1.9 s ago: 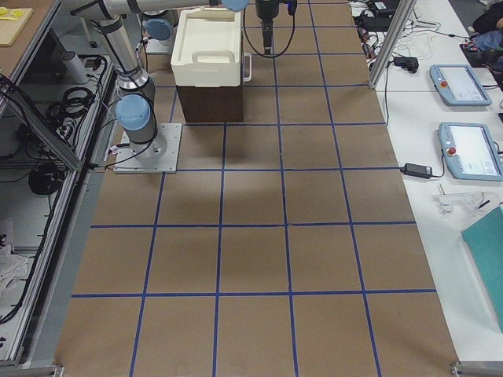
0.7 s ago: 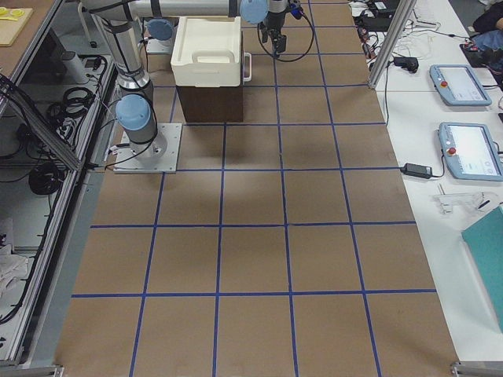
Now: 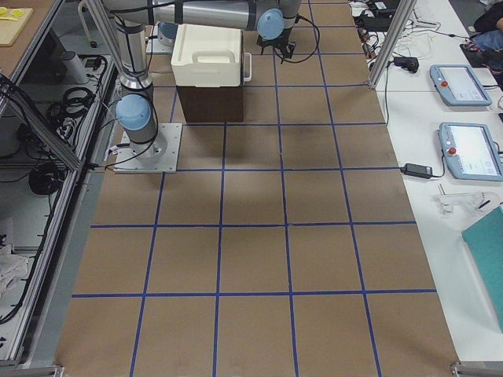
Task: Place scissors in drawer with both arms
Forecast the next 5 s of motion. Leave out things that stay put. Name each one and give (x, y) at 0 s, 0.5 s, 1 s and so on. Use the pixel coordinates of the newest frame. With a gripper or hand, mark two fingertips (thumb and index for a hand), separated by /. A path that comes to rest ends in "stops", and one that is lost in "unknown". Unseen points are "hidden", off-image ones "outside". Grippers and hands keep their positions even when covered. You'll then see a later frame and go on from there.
wooden drawer with white handle: (225, 70) (225, 70) (225, 70) (225, 70) (226, 70) (229, 70) (232, 70) (236, 70) (242, 70) (248, 70) (252, 70)
robot's left gripper: outside outside (278, 5)/(264, 2) (276, 11)/(262, 9) (274, 12)/(260, 10) (274, 13)/(260, 11) (273, 15)/(260, 13) (271, 16)/(261, 15) (268, 17)/(263, 16) (269, 14)/(264, 14) (271, 11)/(266, 11)
robot's right gripper: (262, 55)/(280, 63) (255, 59)/(272, 66) (249, 63)/(266, 69) (247, 66)/(262, 71) (247, 68)/(261, 73) (249, 71)/(261, 75) (253, 71)/(264, 74) (260, 69)/(271, 72) (266, 70)/(277, 72) (271, 71)/(281, 72) (274, 71)/(285, 73)

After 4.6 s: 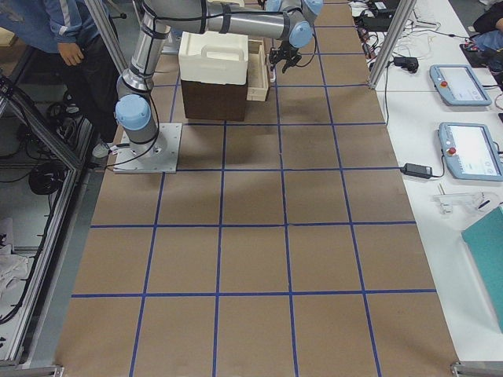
wooden drawer with white handle: (249, 70) (253, 70) (256, 70) (260, 70) (262, 70) stops
human hand: (83, 57)/(79, 63) (81, 60)/(78, 66) (80, 64)/(77, 70) (79, 67)/(76, 73) (73, 74)/(70, 81) (68, 82)/(64, 89) outside outside outside outside outside
robot's left gripper: (269, 14)/(265, 13) (272, 10)/(267, 10) (276, 3)/(271, 3) outside outside outside outside outside (281, 9)/(275, 9) (277, 22)/(270, 22) (273, 34)/(266, 35)
robot's right gripper: (271, 71)/(282, 73) (275, 71)/(285, 72) (278, 72)/(289, 73) (283, 71)/(293, 72) (286, 70)/(297, 71) (287, 69)/(298, 70) (290, 58)/(302, 58) (278, 42)/(299, 43) (259, 33)/(279, 41) (261, 34)/(268, 48) (262, 34)/(263, 49)

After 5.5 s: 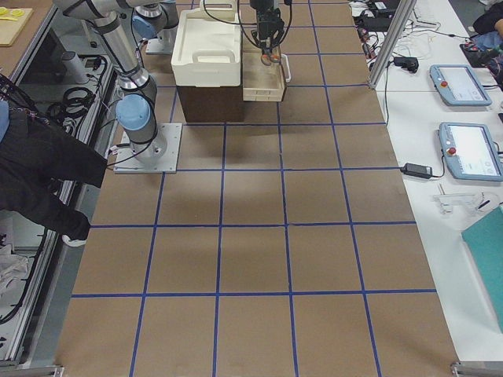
orange-handled scissors: (270, 56) (267, 61) (265, 66) (263, 71) stops
human hand: outside outside (106, 106)/(107, 112) (79, 117)/(79, 126) (46, 130)/(46, 142) outside outside outside outside outside outside
robot's left gripper: (270, 53)/(264, 54) (268, 59)/(261, 60) (267, 63)/(260, 64) (265, 67)/(259, 67) (267, 68)/(258, 68) (271, 61)/(257, 63) (278, 49)/(263, 51) (286, 23)/(272, 27) outside/(273, 6) outside outside

